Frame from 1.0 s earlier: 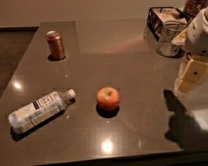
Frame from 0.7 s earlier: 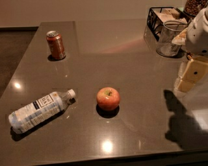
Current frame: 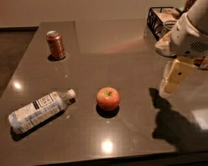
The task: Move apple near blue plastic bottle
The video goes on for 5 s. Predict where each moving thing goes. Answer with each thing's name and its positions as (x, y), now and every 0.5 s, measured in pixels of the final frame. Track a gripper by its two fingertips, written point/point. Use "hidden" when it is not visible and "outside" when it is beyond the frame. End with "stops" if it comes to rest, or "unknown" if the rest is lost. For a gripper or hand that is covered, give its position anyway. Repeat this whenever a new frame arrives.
red apple: (108, 99) (108, 99) (108, 99) (108, 99) (108, 100) (106, 100) (101, 97) (92, 97) (85, 101) (80, 103) (78, 105)
robot gripper: (164, 97)/(156, 46) (143, 104)/(135, 54) (124, 115)/(119, 65) (111, 125)/(108, 74) (107, 122)/(104, 82) (104, 114)/(102, 87) (98, 111)/(98, 85) (87, 112)/(89, 86) (79, 116)/(81, 89) (73, 118)/(75, 91) (69, 126)/(71, 87)

